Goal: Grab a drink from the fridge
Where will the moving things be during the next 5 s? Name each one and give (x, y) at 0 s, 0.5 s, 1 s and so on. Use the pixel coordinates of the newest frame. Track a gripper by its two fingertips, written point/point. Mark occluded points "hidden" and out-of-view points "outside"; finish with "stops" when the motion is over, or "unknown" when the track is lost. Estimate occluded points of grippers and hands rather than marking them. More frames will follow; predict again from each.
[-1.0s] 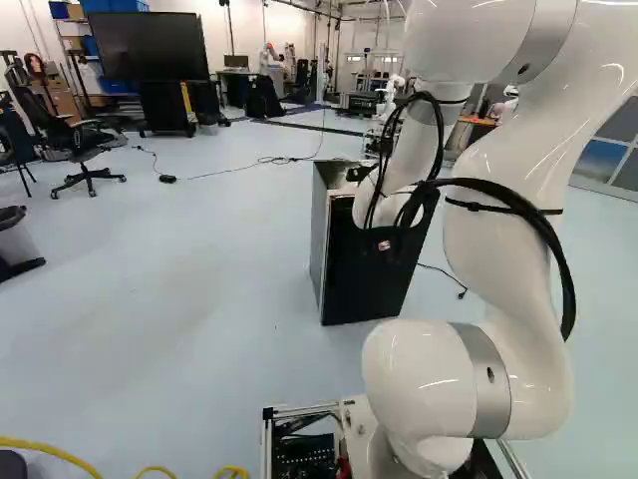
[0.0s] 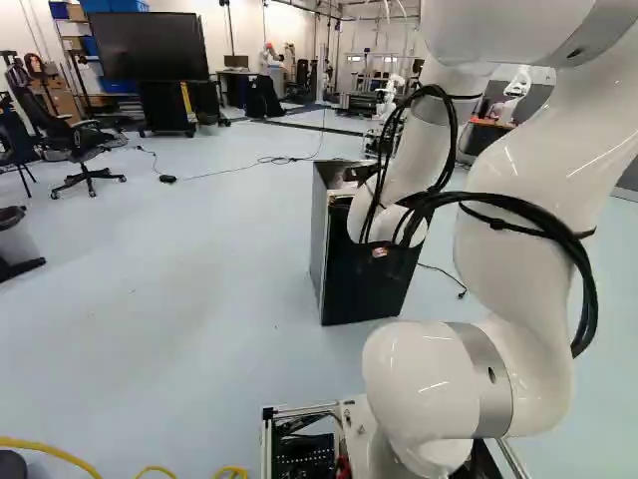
red drink can: hidden hidden (365, 172) (365, 172) (365, 172) (364, 170) (364, 169) (364, 165) (364, 159) (362, 161) (359, 167)
robot's right gripper: (332, 204)/(368, 200) (338, 180)/(375, 180) (342, 173)/(378, 173) (349, 169)/(384, 169) (347, 167)/(381, 168) (350, 168)/(375, 168) (357, 164)/(369, 164) (358, 154)/(371, 154) (358, 150)/(371, 150) (357, 151)/(370, 151) (353, 156)/(366, 157)

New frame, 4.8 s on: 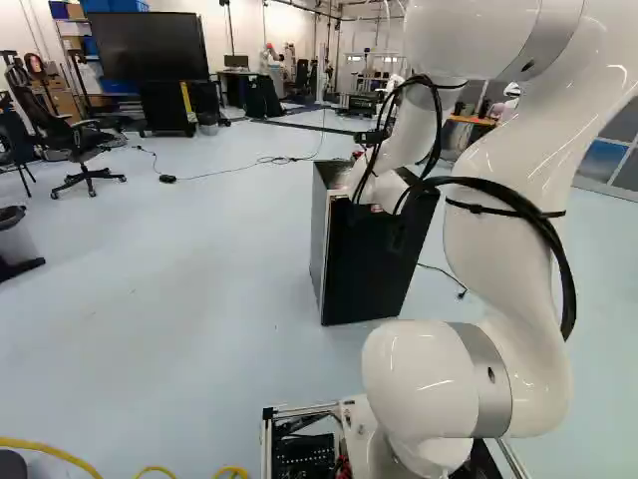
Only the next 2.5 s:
red drink can: (361, 164) (357, 172) (354, 187) (352, 203) (353, 216) (354, 222)
robot's right gripper: (354, 154)/(368, 154) (350, 163)/(364, 163) (345, 180)/(360, 180) (343, 198)/(359, 197) (342, 210)/(358, 209) (342, 213)/(358, 212)

